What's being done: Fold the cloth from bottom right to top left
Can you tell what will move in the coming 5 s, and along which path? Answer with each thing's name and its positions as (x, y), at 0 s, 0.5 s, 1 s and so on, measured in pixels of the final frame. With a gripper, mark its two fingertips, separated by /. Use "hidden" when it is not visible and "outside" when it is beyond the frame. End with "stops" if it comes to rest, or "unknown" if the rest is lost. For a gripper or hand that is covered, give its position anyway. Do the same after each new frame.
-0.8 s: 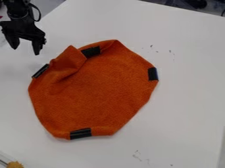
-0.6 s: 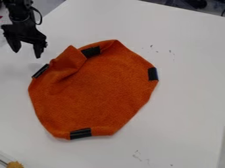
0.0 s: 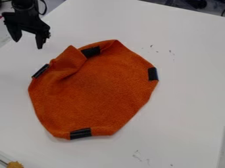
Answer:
orange cloth with black tape: (92, 90) (92, 90) (92, 90) (93, 93) (94, 99) (94, 99) (94, 99) (94, 96) (94, 91) (93, 87) (94, 72)
black robot gripper: (17, 42)/(40, 49) (28, 65)/(56, 71) (51, 110)/(80, 118) (61, 130)/(91, 138) (62, 132)/(94, 139) (72, 143)/(102, 149) (78, 152)/(107, 155) (81, 140)/(104, 141) (85, 118)/(100, 120) (89, 97)/(95, 98) (84, 62)/(89, 63)

